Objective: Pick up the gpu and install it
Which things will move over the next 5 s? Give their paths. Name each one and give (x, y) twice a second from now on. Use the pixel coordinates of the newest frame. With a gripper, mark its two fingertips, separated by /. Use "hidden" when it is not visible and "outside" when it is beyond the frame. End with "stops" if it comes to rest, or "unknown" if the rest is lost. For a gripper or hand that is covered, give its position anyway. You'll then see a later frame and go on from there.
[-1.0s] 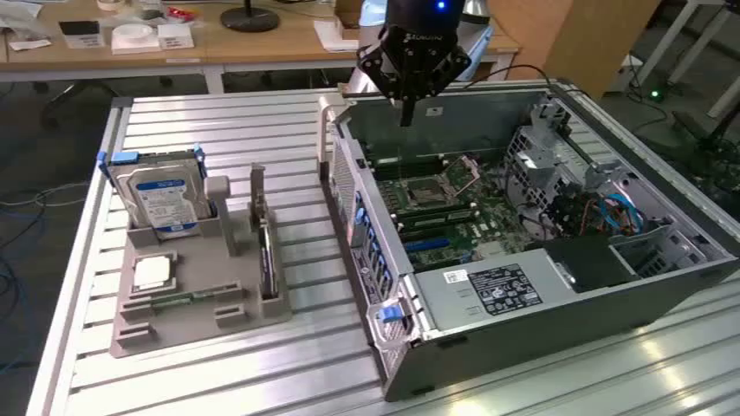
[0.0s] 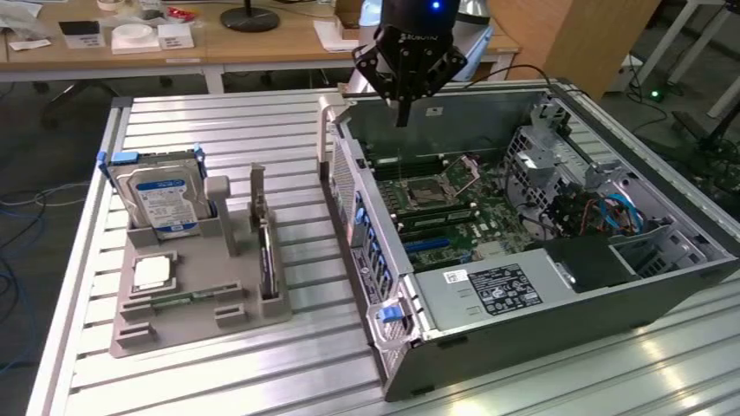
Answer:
robot gripper: (400, 126)/(405, 126) (394, 126)/(398, 126) (387, 127)/(392, 127) (381, 128)/(386, 128) (375, 128)/(379, 128) (368, 129)/(373, 129) (361, 129)/(365, 129) (354, 129)/(359, 129) (346, 131)/(351, 131) (338, 131)/(342, 131) (330, 132)/(334, 132)

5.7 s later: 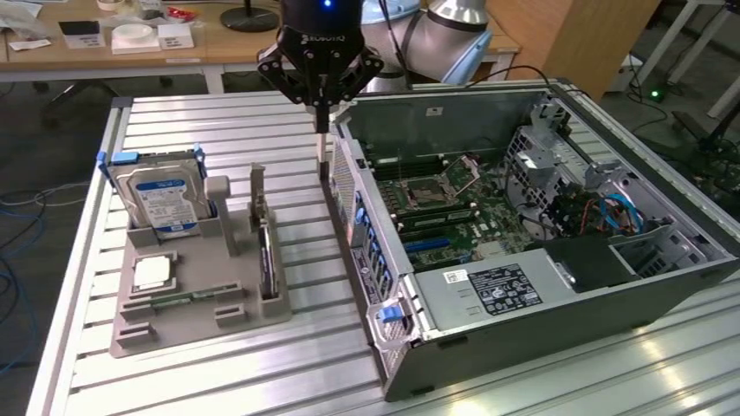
robot gripper: (319, 133)/(325, 133) (311, 134)/(317, 134) (303, 134)/(309, 134) (295, 134)/(299, 134) (286, 135)/(292, 135) (277, 136)/(283, 136) (268, 137)/(274, 136) (259, 138)/(265, 137) (250, 139)/(256, 138) (236, 140)/(243, 140) (231, 141)/(238, 141)

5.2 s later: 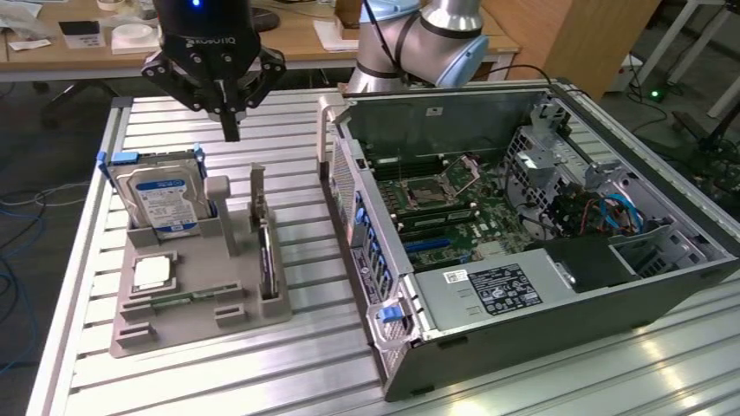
robot gripper: (229, 141)/(236, 141) (229, 141)/(236, 141) (229, 141)/(236, 141) (224, 141)/(241, 140) (216, 141)/(249, 139) (206, 141)/(258, 138) (203, 143)/(260, 139) (203, 146)/(260, 141) (204, 150)/(262, 146) (206, 156)/(264, 151) (209, 162)/(266, 157)

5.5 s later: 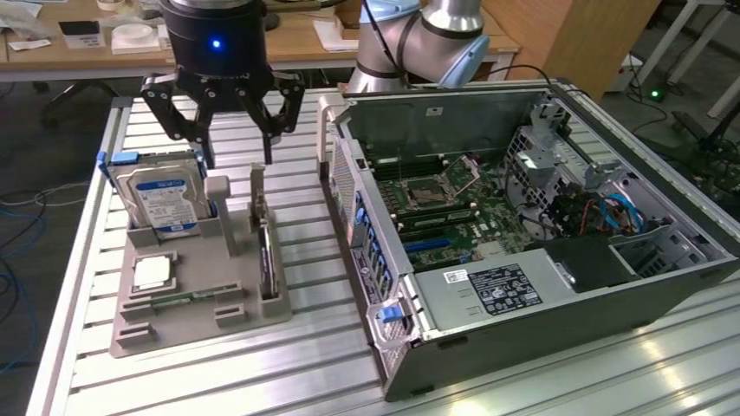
robot gripper: (212, 168)/(268, 163) (212, 171)/(269, 166) (213, 174)/(269, 168) (214, 177)/(269, 171) (216, 181)/(272, 175) (218, 186)/(273, 179) (220, 190)/(275, 183) (222, 194)/(277, 188) (223, 198)/(278, 190) stops

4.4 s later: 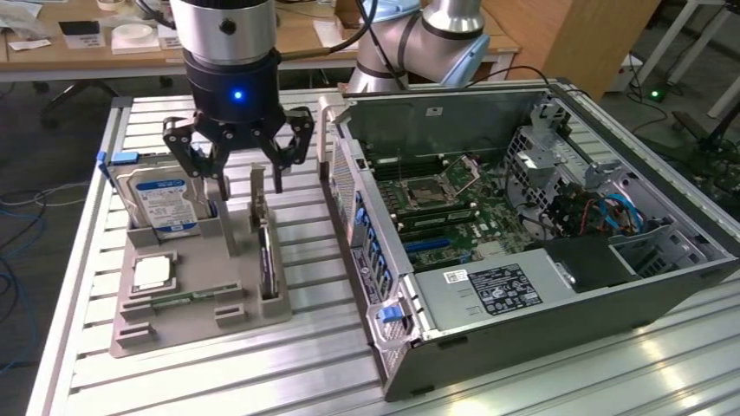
robot gripper: (224, 200)/(279, 192) (224, 203)/(280, 195) (223, 206)/(282, 198) (224, 210)/(282, 202) (225, 214)/(283, 206) (226, 218)/(283, 209) (227, 222)/(283, 213) (228, 226)/(283, 217) (229, 229)/(284, 221) stops

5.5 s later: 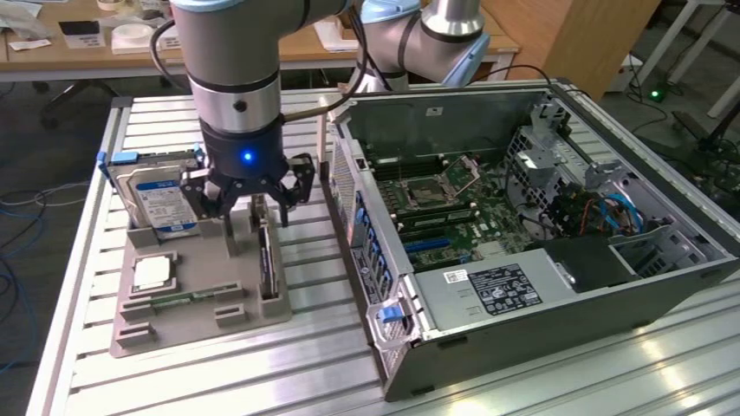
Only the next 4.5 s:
robot gripper: (230, 235)/(284, 226) (231, 239)/(285, 231) (232, 244)/(286, 235) (233, 247)/(286, 238) (235, 251)/(287, 242) (236, 254)/(287, 246) (237, 257)/(288, 249) stops

